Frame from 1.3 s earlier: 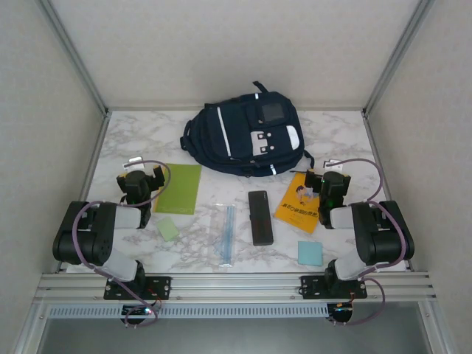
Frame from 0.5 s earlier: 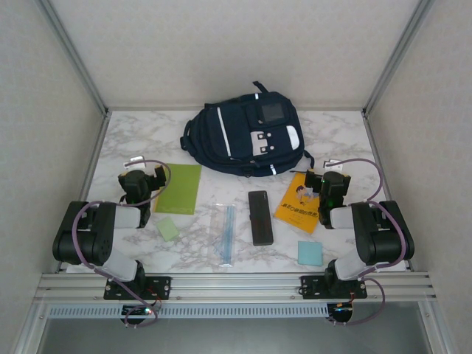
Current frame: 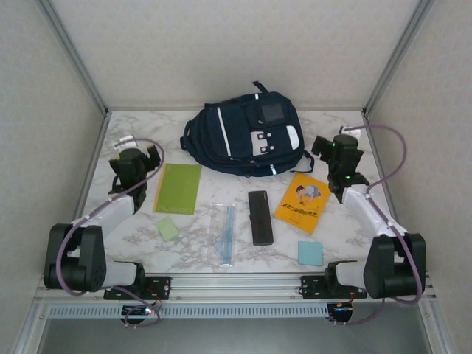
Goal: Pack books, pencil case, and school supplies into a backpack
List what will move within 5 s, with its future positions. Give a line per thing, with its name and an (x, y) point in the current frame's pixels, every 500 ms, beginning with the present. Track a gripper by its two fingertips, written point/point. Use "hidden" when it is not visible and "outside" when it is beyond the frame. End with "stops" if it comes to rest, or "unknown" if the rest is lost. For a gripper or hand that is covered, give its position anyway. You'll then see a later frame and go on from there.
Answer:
navy backpack: (245, 135) (245, 135) (245, 135) (245, 135) (243, 134) (240, 131) (237, 126) (237, 126) (237, 126) (242, 128) (249, 129)
left gripper: (114, 159)/(150, 146) (140, 160)/(171, 156) (167, 162)/(191, 166) (193, 164)/(212, 176) (198, 164)/(215, 176) (208, 164)/(223, 176) (232, 167)/(243, 181) (240, 162)/(251, 171) (240, 156)/(243, 160) (227, 163)/(229, 167) (232, 163)/(233, 167)
right gripper: (319, 138)/(357, 149) (308, 138)/(336, 153) (296, 138)/(315, 158) (284, 139)/(294, 162) (287, 136)/(293, 152) (287, 129)/(291, 138) (282, 116)/(286, 122) (282, 115)/(285, 122) (283, 119)/(287, 125) (289, 123)/(293, 129) (290, 113)/(303, 139)

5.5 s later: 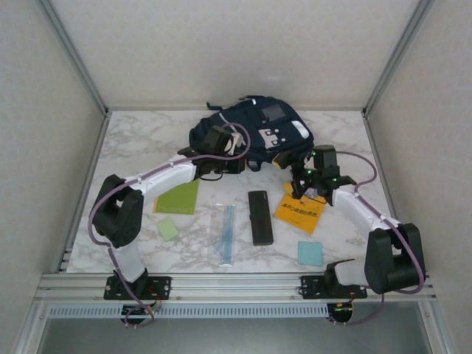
navy backpack: (254, 131) (258, 134) (263, 137) (262, 136) (263, 134) (265, 137) (267, 140) (263, 141) (257, 141) (258, 139) (259, 146)
left gripper: (244, 161)/(245, 165) (234, 166)/(235, 170) (224, 170)/(224, 175) (223, 168)/(223, 173) (253, 168)/(253, 173) (253, 172)/(252, 176) (252, 176)/(252, 180) (235, 177)/(234, 181) (219, 166)/(217, 170) (218, 160)/(216, 164) (221, 160)/(219, 164)
right gripper: (274, 162)/(288, 189) (268, 161)/(276, 178) (261, 160)/(265, 167) (274, 148)/(275, 153) (285, 138)/(307, 159) (281, 149)/(295, 164) (277, 159)/(284, 168) (274, 162)/(275, 167) (276, 152)/(277, 157) (275, 151)/(277, 156) (274, 153)/(299, 170)

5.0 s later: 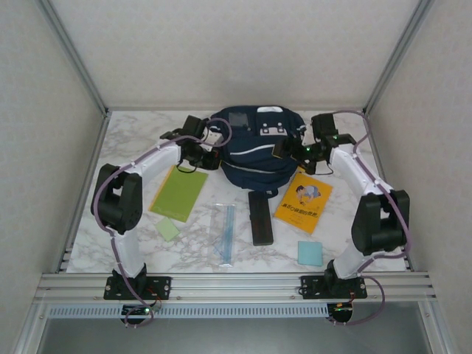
navy backpack: (259, 146) (262, 150) (259, 148) (254, 145) (249, 143) stops
left gripper: (221, 160)/(219, 164) (227, 164)/(226, 168) (220, 158)/(219, 162) (208, 148)/(207, 152) (191, 148)/(191, 155) (177, 160)/(180, 171) (175, 177)/(179, 187) (173, 183)/(177, 193) (173, 184)/(177, 194) (175, 183)/(179, 193) (178, 182)/(182, 191)
right gripper: (274, 153)/(299, 170) (262, 170)/(280, 192) (256, 173)/(268, 191) (252, 172)/(259, 182) (239, 169)/(249, 180) (218, 173)/(227, 186) (198, 186)/(197, 196) (191, 189)/(190, 198) (190, 187)/(190, 195) (190, 183)/(189, 190) (188, 177)/(188, 182)

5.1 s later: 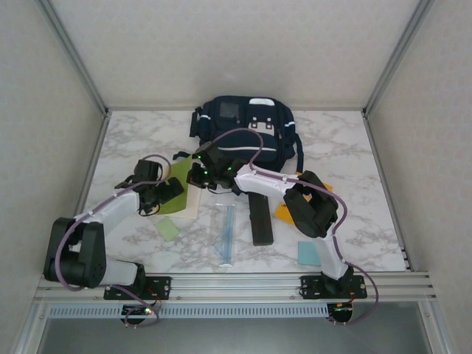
green notebook: (180, 188) (192, 184) (202, 179) (204, 181) (202, 179) (201, 179) (176, 160) (165, 152) (167, 153) (238, 131) (311, 136)
left gripper: (178, 181)/(182, 191) (175, 170)/(178, 180) (184, 170)/(173, 195) (191, 172)/(181, 192) (185, 175)/(182, 183) (182, 174)/(181, 181) (163, 159)/(163, 167) (152, 154)/(155, 162) (151, 153)/(156, 162) (194, 131)/(183, 153) (255, 145)/(240, 155)
right gripper: (188, 176)/(188, 181) (198, 166)/(198, 172) (217, 157)/(218, 166) (219, 160)/(221, 171) (221, 161)/(223, 172) (218, 161)/(225, 174) (196, 168)/(209, 188) (187, 170)/(195, 185) (188, 169)/(190, 175) (249, 144)/(251, 150) (311, 153)/(313, 158)

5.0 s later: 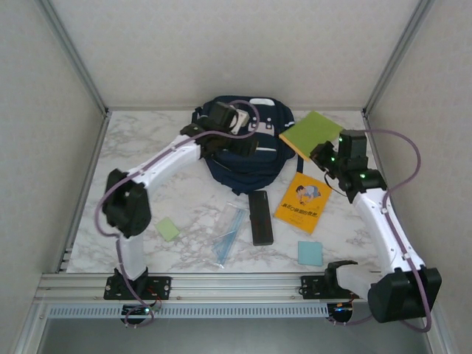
navy backpack: (246, 142) (246, 143) (245, 148) (244, 148) (238, 148) (222, 145) (223, 144) (223, 144) (217, 145) (206, 146) (198, 148)
green notebook: (311, 136) (320, 149) (326, 157) (325, 160) (322, 161) (312, 158) (273, 148) hidden (221, 143) (212, 144) hidden
left gripper: (255, 145)/(240, 155) (259, 157)/(245, 162) (261, 170)/(249, 170) (257, 171)/(250, 171) (252, 166)/(249, 167) (242, 143)/(241, 147) (240, 120)/(238, 125) (238, 112)/(237, 117) (227, 116)/(225, 120) (214, 125)/(212, 129) (220, 135)/(204, 150)
right gripper: (311, 153)/(313, 158) (319, 165)/(321, 170) (324, 173)/(326, 178) (323, 175)/(325, 181) (321, 177)/(323, 182) (314, 174)/(316, 179) (281, 162)/(284, 167) (248, 153)/(250, 158) (237, 143)/(246, 156) (263, 159)/(278, 175) (302, 197)/(316, 210)

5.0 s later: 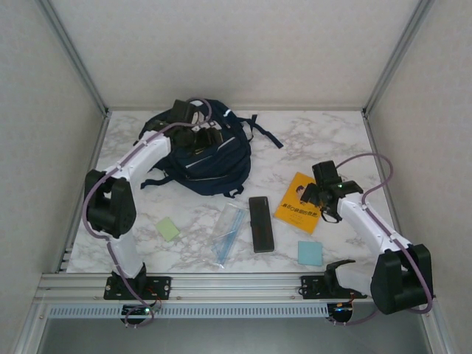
orange book: (303, 203) (303, 203) (298, 197) (291, 191) (287, 187) (291, 189) (294, 189) (294, 188) (291, 183) (287, 184) (286, 188)
left gripper: (220, 135)/(204, 150) (254, 156)/(239, 168) (256, 157)/(241, 170) (256, 158)/(242, 171) (261, 160)/(245, 173) (265, 159)/(251, 173) (267, 159)/(254, 174) (267, 161)/(255, 176) (269, 163)/(259, 178) (273, 166)/(264, 184) (275, 170)/(265, 190)
right gripper: (302, 197)/(316, 210) (296, 201)/(310, 215) (296, 196)/(306, 209) (297, 197)/(304, 206) (297, 194)/(301, 201) (293, 179)/(296, 185) (291, 174)/(294, 180) (293, 181)/(296, 187) (291, 176)/(294, 182) (290, 178)/(294, 185) (291, 190)/(296, 198)

